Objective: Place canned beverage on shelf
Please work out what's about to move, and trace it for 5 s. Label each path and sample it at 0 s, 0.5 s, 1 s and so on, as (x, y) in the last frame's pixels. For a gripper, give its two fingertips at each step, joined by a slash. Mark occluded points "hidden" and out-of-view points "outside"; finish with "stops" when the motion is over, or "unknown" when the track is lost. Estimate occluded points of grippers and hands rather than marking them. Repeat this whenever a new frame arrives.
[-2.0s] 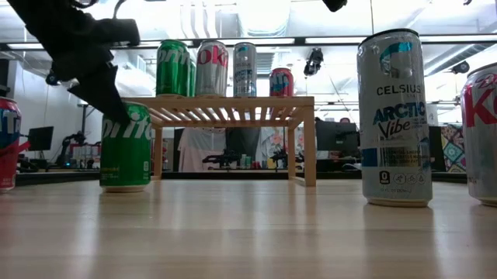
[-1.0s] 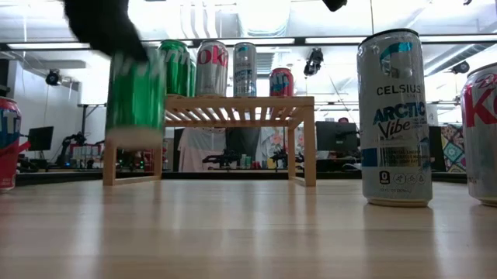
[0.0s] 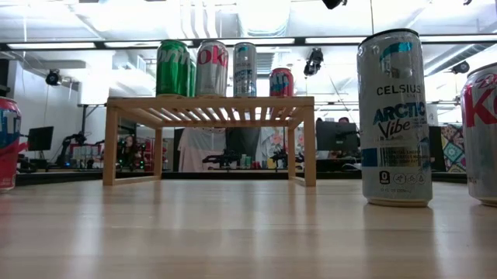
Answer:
green Sprite can: hidden hidden (165, 0) (165, 3) (173, 23) (183, 51) (187, 67) (185, 72) stops
robot's left gripper: outside outside outside outside (168, 3)/(177, 5) (182, 31)/(190, 31) (192, 51)/(199, 49) (191, 55)/(197, 53) (190, 69)/(194, 68) (187, 70)/(191, 69) (188, 66)/(191, 64)

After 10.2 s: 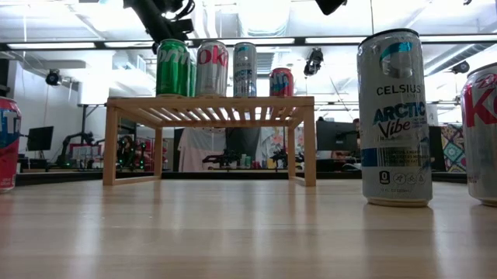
robot's left gripper: (185, 70)/(189, 70) (175, 67)/(181, 69) (175, 71)/(181, 72) (177, 74)/(183, 74) (178, 77)/(184, 76) (177, 78)/(182, 78) stops

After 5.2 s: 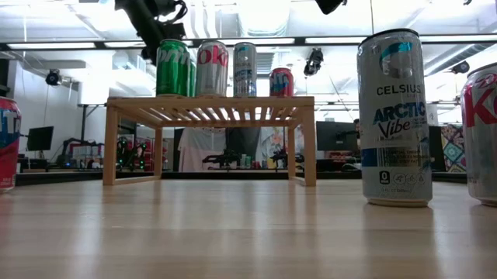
robot's left gripper: (175, 76)/(183, 74) (174, 66)/(182, 64) (169, 59)/(176, 57) (153, 68)/(153, 68) (156, 74)/(156, 74) (158, 78)/(158, 78) (161, 78)/(161, 78) (165, 78)/(165, 78) (168, 76)/(168, 76) (165, 82)/(165, 82) (169, 86)/(169, 86)

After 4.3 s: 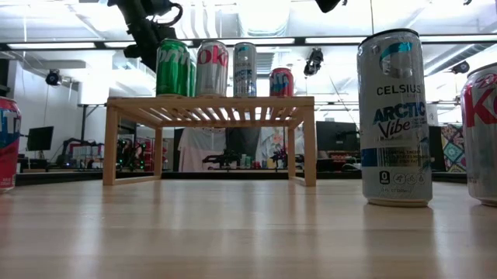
robot's left gripper: (166, 78)/(166, 78) (166, 87)/(166, 87) (170, 85)/(170, 85) (174, 84)/(174, 84) (172, 84)/(172, 84) (163, 83)/(163, 83) (165, 71)/(165, 71) (166, 86)/(166, 86) (169, 93)/(169, 93) (162, 84)/(162, 84) (159, 47)/(159, 47)

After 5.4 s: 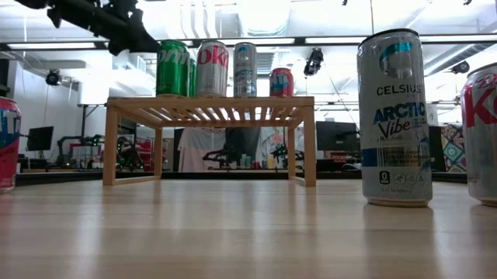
robot's left gripper: (163, 49)/(163, 49) (169, 52)/(173, 51) (180, 64)/(189, 64) (186, 73)/(193, 71) (183, 75)/(190, 73) (183, 75)/(188, 74) (183, 76)/(188, 75) (182, 76)/(188, 75) (180, 73)/(186, 71) (172, 64)/(182, 61) (171, 73)/(182, 69)

